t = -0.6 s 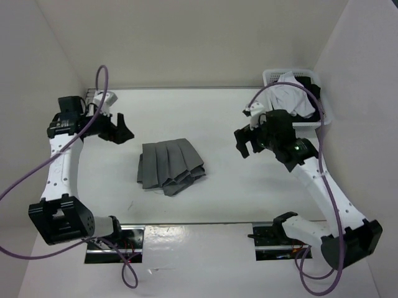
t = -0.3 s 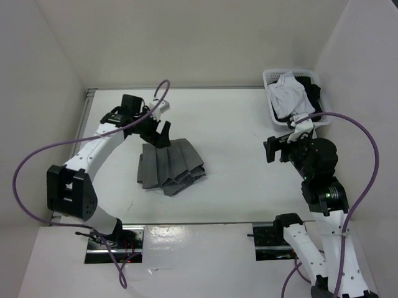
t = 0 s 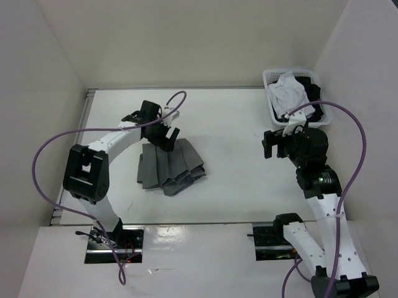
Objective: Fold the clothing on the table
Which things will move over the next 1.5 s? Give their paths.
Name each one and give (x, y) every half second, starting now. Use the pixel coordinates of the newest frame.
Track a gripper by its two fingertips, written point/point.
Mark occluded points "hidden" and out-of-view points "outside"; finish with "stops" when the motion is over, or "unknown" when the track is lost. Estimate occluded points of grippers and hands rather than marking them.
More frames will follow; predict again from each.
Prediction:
grey pleated skirt: (170, 166) (179, 176) (184, 192) (185, 197)
robot's left gripper: (157, 140)/(172, 149) (169, 151)/(182, 163) (188, 175)/(194, 193) (169, 146)/(181, 165)

